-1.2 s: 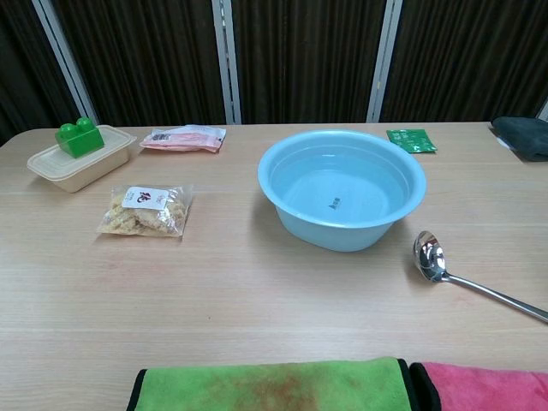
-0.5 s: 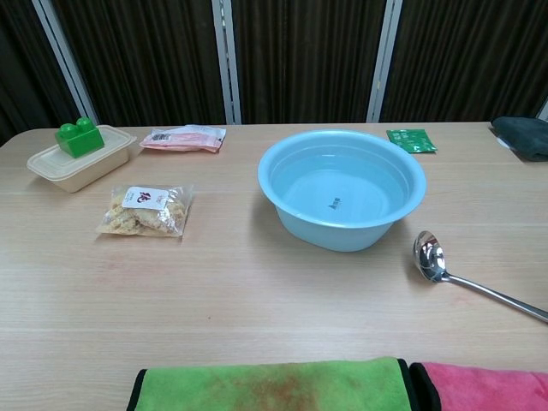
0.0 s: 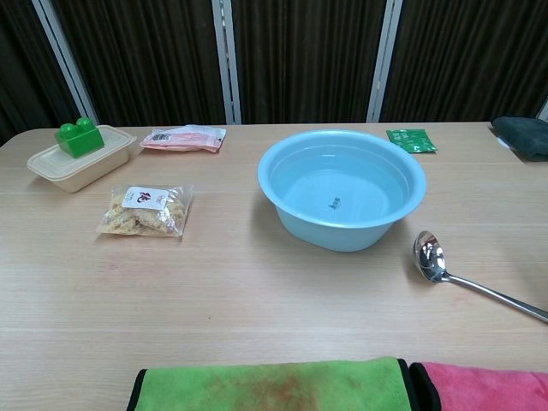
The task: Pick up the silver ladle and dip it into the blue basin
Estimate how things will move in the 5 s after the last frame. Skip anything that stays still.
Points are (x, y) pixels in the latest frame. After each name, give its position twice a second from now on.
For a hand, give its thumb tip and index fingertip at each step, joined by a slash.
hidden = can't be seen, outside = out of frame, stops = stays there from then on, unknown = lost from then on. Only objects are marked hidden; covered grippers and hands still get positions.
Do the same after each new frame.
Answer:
silver ladle: (472, 282) (472, 282) (472, 282) (472, 282) (472, 282) (472, 282) (471, 283) (476, 302) (480, 319) (484, 315) (498, 302)
robot hand with orange fingertips: outside outside outside outside (546, 337)/(544, 308) (546, 331)/(527, 301) (540, 322)/(526, 301) (537, 319)/(527, 304) (539, 316)/(532, 304) (543, 312)/(535, 300) outside

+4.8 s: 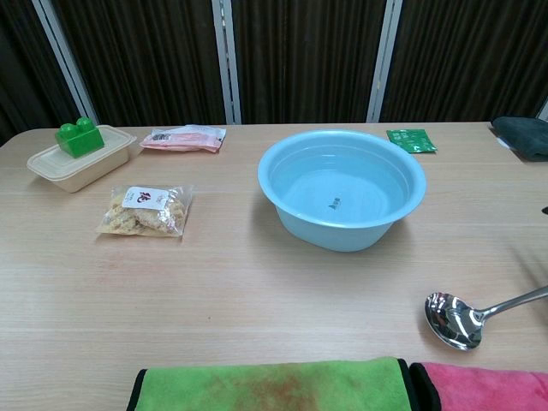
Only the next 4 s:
silver ladle: (492, 311) (506, 289) (485, 224) (443, 187) (388, 172) (372, 170) (365, 190) (366, 200) (351, 185)
robot hand with orange fingertips: outside outside outside (528, 149)/(519, 141) (456, 135)/(449, 128) (435, 139)/(427, 133) (424, 169)/(417, 162) (419, 184)/(412, 177) (408, 165)/(401, 159)

